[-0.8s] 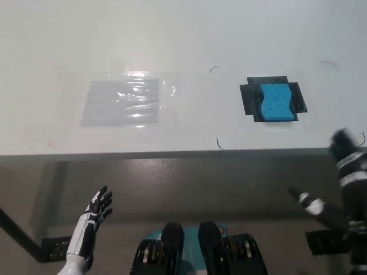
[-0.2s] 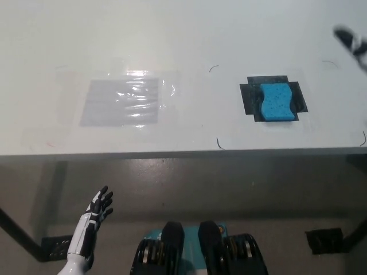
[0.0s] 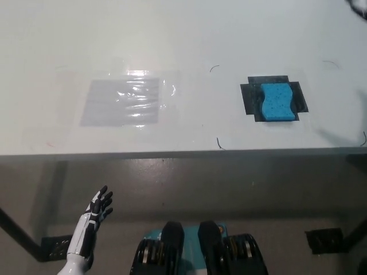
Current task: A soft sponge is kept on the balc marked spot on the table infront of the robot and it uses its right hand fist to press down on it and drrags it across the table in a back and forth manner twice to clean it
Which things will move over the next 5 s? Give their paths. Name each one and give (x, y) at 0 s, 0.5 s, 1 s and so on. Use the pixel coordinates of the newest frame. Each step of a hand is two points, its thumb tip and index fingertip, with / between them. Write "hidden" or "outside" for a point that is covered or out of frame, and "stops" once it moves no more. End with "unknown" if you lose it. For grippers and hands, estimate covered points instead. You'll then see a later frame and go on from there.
blue sponge: (278, 102) (278, 102) (278, 102) (278, 102) (283, 103) (265, 106) (233, 112) (193, 126) (222, 121) (311, 113) hidden
right robot hand: (343, 0)/(366, 0) (310, 0)/(341, 0) (247, 22)/(288, 13) (228, 70)/(266, 63) (234, 85)/(268, 77) (220, 89)/(253, 84) (191, 93)/(224, 89) (147, 111)/(178, 102) (177, 104)/(208, 97) (272, 89)/(299, 87) outside

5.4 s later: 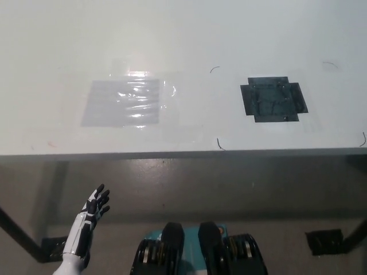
blue sponge: hidden (296, 110) (286, 110) (276, 110) stops
left robot hand: (94, 200)/(103, 184) (96, 201)/(104, 186) (96, 202)/(104, 187) (96, 202)/(104, 187) (96, 203)/(104, 188) (96, 205)/(105, 189) (96, 205)/(105, 190) (97, 203)/(106, 188) (98, 199)/(107, 183) (99, 195)/(109, 179) (100, 195)/(110, 179)
right robot hand: outside (311, 86)/(327, 84) (260, 87)/(281, 85) (242, 89)/(268, 84) (236, 78)/(269, 54) (260, 51)/(297, 16) (292, 70)/(339, 24) (288, 177)/(339, 107) (256, 232)/(290, 174) (252, 224)/(282, 170) (251, 223)/(281, 168)

